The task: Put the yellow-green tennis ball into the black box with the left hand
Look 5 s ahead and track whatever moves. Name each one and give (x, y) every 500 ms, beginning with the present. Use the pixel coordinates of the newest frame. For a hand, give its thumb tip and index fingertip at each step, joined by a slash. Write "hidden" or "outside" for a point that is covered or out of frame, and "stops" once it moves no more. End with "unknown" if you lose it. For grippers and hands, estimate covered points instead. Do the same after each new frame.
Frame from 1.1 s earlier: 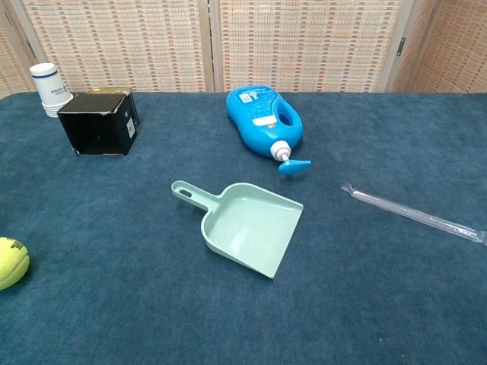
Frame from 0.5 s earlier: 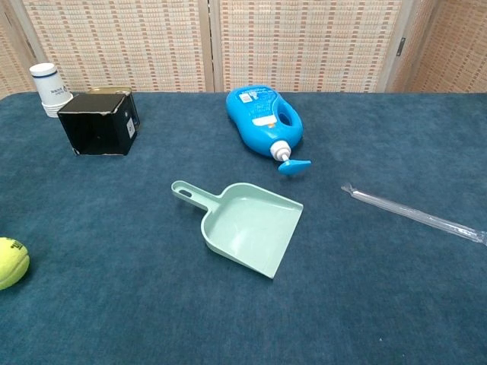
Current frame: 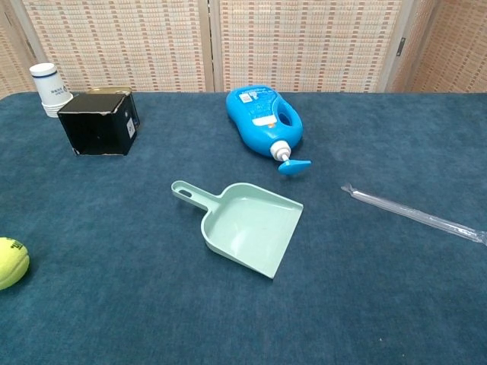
yellow-green tennis ball: (1, 263) (1, 263) (1, 263) (6, 258) (34, 232) (53, 214) (60, 202) (63, 190) (75, 172) (98, 146) (98, 134)
left robot hand: outside outside outside outside (29, 269)/(13, 270) (52, 263)/(35, 262) (68, 245)/(51, 244) (74, 218)/(58, 216) (92, 200)/(76, 197) (114, 169)/(105, 166) (124, 175)/(124, 150)

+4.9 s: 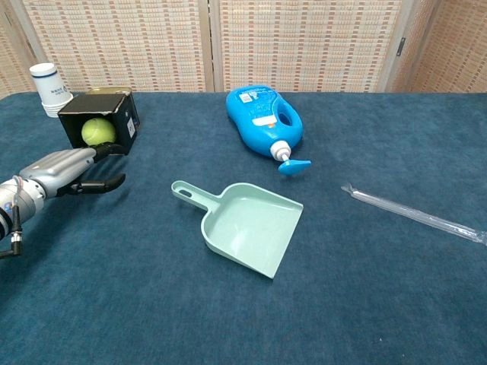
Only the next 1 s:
left robot hand: (124, 175)/(124, 150) (123, 175)/(123, 150) (98, 183)/(102, 157)

